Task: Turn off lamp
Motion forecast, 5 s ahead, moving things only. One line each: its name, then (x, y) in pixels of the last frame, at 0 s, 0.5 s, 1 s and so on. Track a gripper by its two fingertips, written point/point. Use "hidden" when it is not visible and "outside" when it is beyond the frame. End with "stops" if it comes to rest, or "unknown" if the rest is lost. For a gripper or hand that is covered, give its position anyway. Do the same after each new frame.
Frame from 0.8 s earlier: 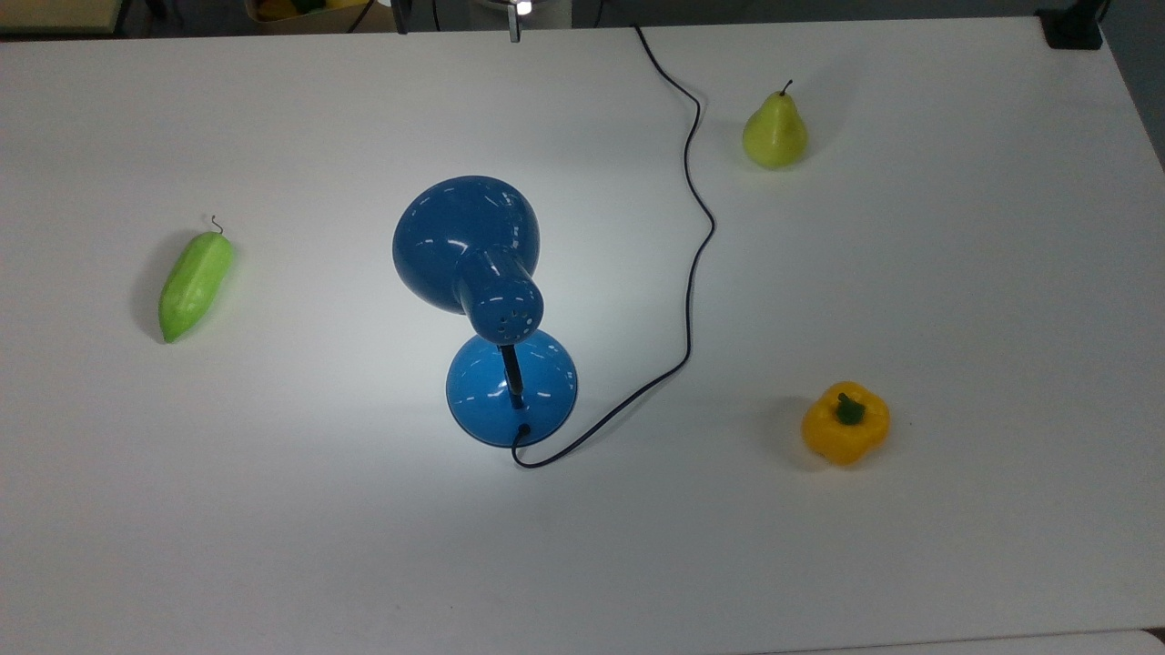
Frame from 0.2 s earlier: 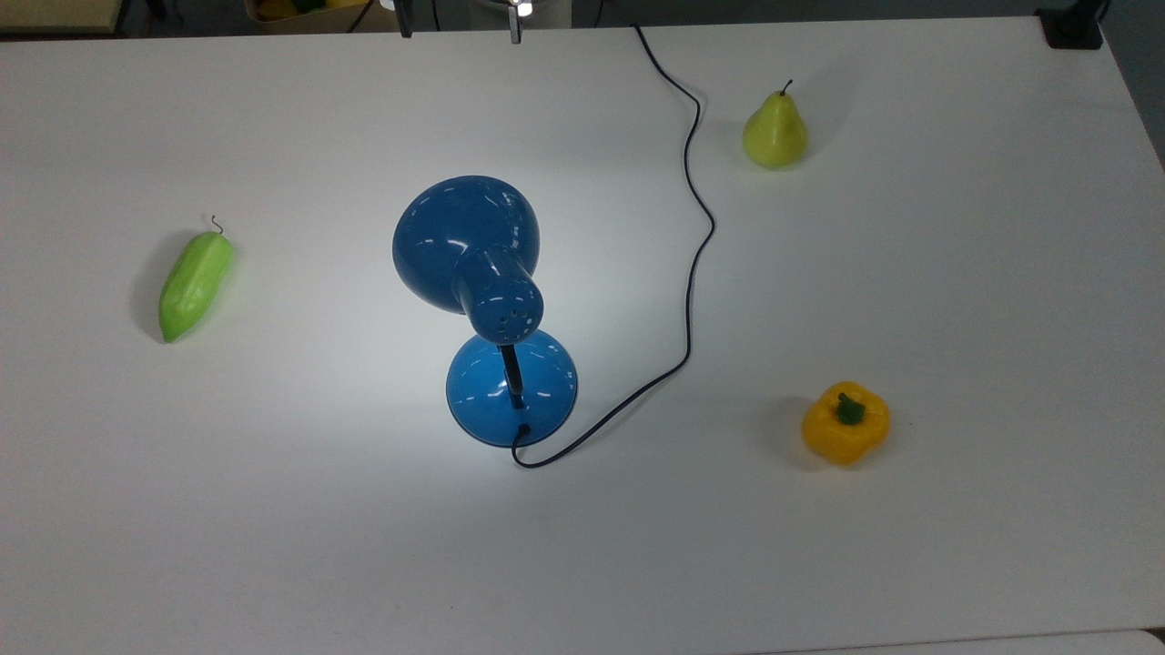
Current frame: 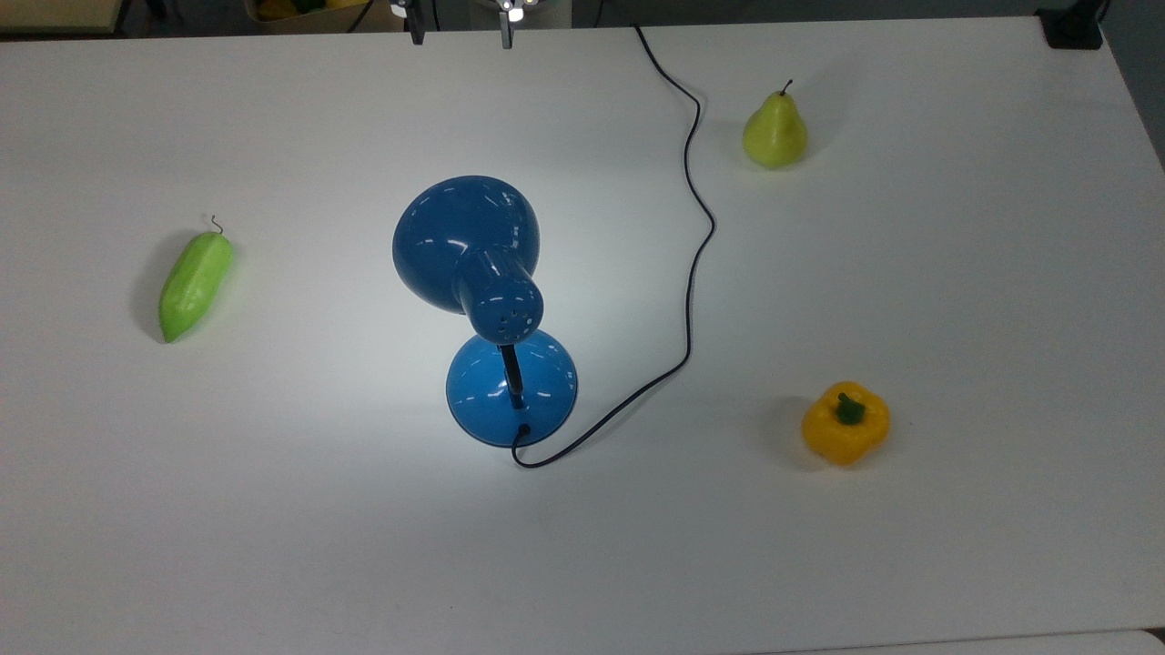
robot gripper: (419, 42)/(506, 45) (471, 54)/(481, 54) (488, 101)/(497, 101) (490, 205)/(499, 205) (494, 276)/(503, 276) (496, 320)/(505, 320) (498, 336)/(507, 336) (499, 340)/(508, 340) (498, 291)/(507, 291) (488, 177)/(520, 172) (464, 20)/(553, 7)

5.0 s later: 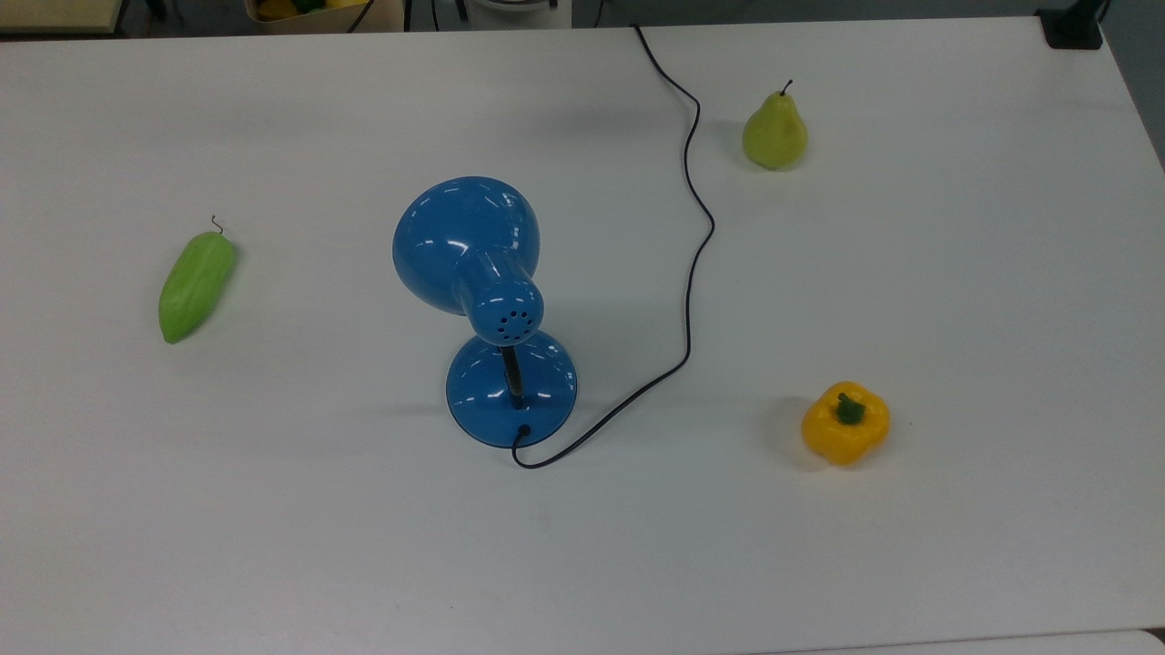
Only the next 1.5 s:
robot gripper: (464, 20)/(553, 7) outside outside (477, 51)/(588, 42)

